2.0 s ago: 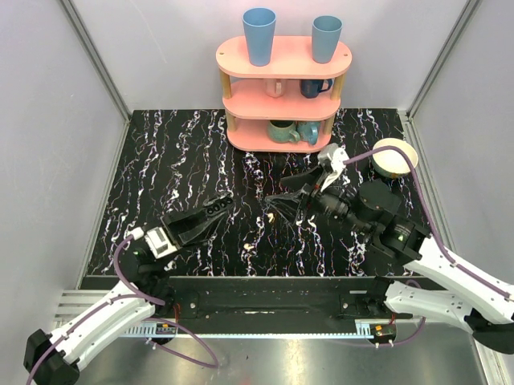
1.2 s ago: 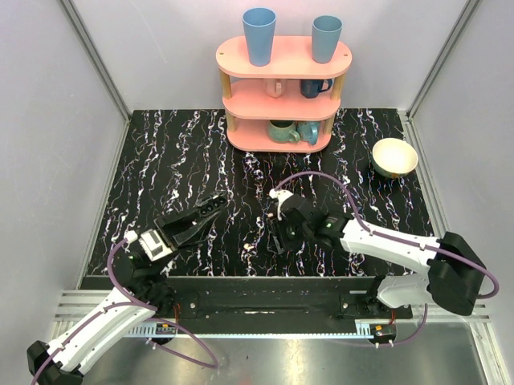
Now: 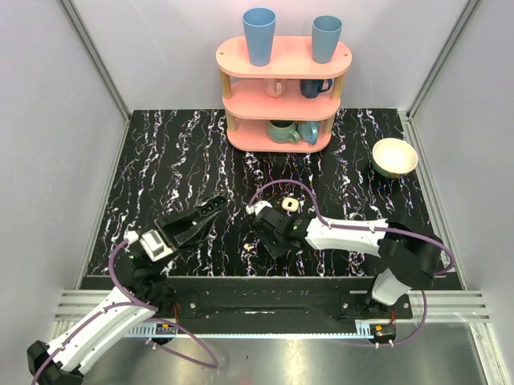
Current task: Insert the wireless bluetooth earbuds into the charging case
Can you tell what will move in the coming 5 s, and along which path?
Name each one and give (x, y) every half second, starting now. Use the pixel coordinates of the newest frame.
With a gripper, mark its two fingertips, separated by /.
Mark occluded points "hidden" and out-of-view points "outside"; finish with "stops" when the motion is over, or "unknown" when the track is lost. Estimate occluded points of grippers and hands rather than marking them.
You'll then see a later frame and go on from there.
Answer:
black charging case: (212, 205) (212, 205) (213, 205) (213, 205) (213, 205) (214, 205) (218, 206) (229, 212) (242, 222) (250, 223) (254, 224)
black earbud: hidden hidden hidden hidden hidden hidden hidden (262, 213) (251, 214) (253, 219) (253, 221)
left gripper: (208, 203)/(219, 213) (208, 203)/(219, 213) (209, 203)/(220, 213) (209, 203)/(220, 213) (209, 203)/(220, 214) (210, 204)/(221, 214) (214, 204)/(224, 215) (226, 210)/(234, 220) (240, 218)/(245, 230) (247, 219)/(251, 232) (251, 220)/(254, 233)
right gripper: (275, 258)/(267, 248) (274, 258)/(269, 250) (276, 256)/(271, 250) (277, 255)/(273, 251) (278, 254)/(275, 252) (280, 253)/(277, 252) (277, 239)/(274, 237) (263, 214)/(262, 211) (251, 216)/(250, 212) (254, 220)/(252, 217) (254, 223)/(252, 220)

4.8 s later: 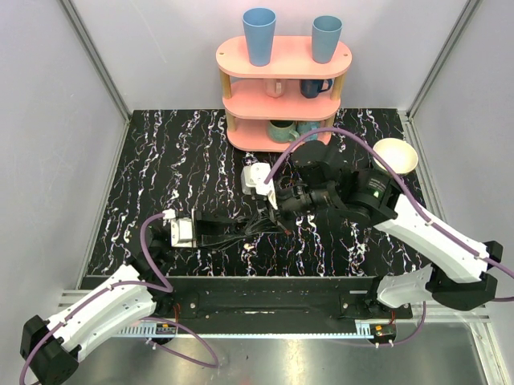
black charging case: (255, 224) (252, 223) (251, 223) (246, 218) (241, 214) (231, 206) (220, 198) (210, 195) (201, 194) stops
left gripper: (251, 220)/(255, 233) (249, 220)/(252, 233) (248, 220)/(251, 233) (244, 215)/(248, 229) (241, 210)/(244, 224) (229, 203)/(235, 216) (217, 197)/(225, 207) (207, 195)/(216, 203) (198, 195)/(207, 203) stops
right gripper: (255, 223)/(254, 220) (251, 223)/(249, 220) (250, 223)/(247, 220) (249, 226)/(244, 215) (248, 229)/(240, 211) (254, 225)/(242, 206) (260, 220)/(245, 202) (261, 218)/(249, 201) (260, 217)/(253, 203) (258, 222)/(253, 207) (258, 225)/(254, 210)

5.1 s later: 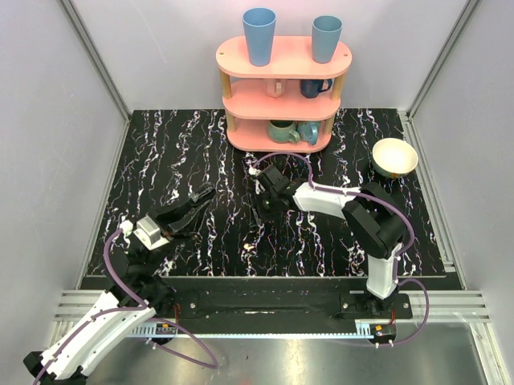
right gripper: (259, 225)/(254, 210) (259, 228)/(255, 213) (264, 232)/(260, 217) (273, 232)/(269, 217) (280, 235)/(276, 219) (278, 243)/(273, 231) (274, 250)/(266, 243) (273, 247)/(267, 239) (277, 241)/(272, 231) (279, 235)/(275, 226) (278, 236)/(273, 229)

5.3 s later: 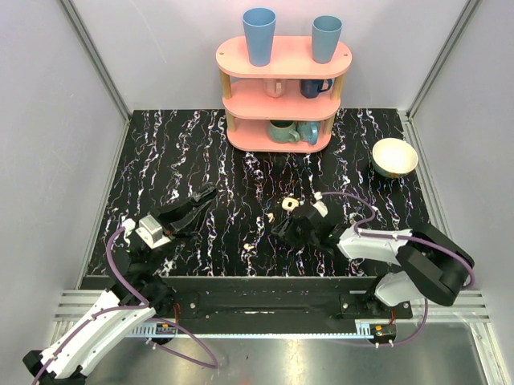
right gripper: (278, 237)/(271, 230) (278, 236)/(272, 229) (278, 235)/(272, 229) (275, 233)/(270, 227) (274, 229)/(269, 222) (272, 228)/(267, 221) (273, 228)/(268, 221) (275, 228)/(270, 221) (273, 227)/(268, 220) (266, 224)/(261, 218) (261, 219)/(256, 214)

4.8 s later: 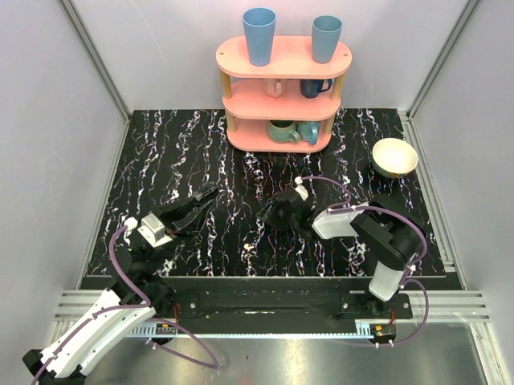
black charging case: (206, 192) (206, 192) (206, 192) (206, 192) (206, 192) (206, 192) (206, 192) (206, 193) (224, 200) (233, 208) (240, 216)
black earbud: hidden hidden hidden hidden hidden hidden hidden hidden (269, 211) (259, 217) (250, 223)
left gripper: (202, 193)/(213, 201) (202, 193)/(213, 201) (202, 193)/(213, 201) (202, 193)/(213, 201) (202, 193)/(213, 201) (202, 193)/(213, 201) (202, 193)/(213, 201) (203, 193)/(213, 201) (221, 200)/(228, 209) (230, 207)/(236, 216) (239, 214)/(243, 223)
right gripper: (262, 221)/(257, 216) (259, 217)/(255, 212) (258, 214)/(254, 210) (259, 215)/(256, 210) (261, 217)/(258, 213) (267, 224)/(263, 222) (268, 232)/(264, 229) (271, 220)/(267, 218) (270, 213)/(268, 209) (260, 219)/(258, 216) (251, 225)/(249, 221)

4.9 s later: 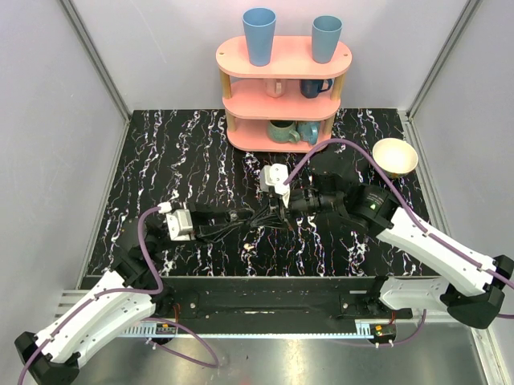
black charging case: (240, 216) (242, 218) (244, 219) (245, 221) (244, 220) (242, 218) (240, 213) (238, 211) (236, 208) (237, 208) (235, 204)
left gripper: (239, 213)/(243, 223) (240, 215)/(244, 227) (242, 218)/(246, 230) (243, 219)/(247, 233) (243, 219)/(247, 232) (241, 217)/(245, 229) (238, 212)/(244, 224) (236, 210)/(242, 221) (235, 207)/(241, 217) (235, 206)/(242, 217) (234, 202)/(241, 212)
right gripper: (251, 225)/(249, 221) (252, 224)/(251, 221) (254, 224)/(253, 221) (255, 223)/(254, 220) (254, 223)/(253, 220) (252, 223)/(250, 217) (248, 222)/(246, 209) (251, 220)/(250, 204) (257, 204)/(264, 183) (261, 204)/(241, 184) (257, 205)/(237, 189)

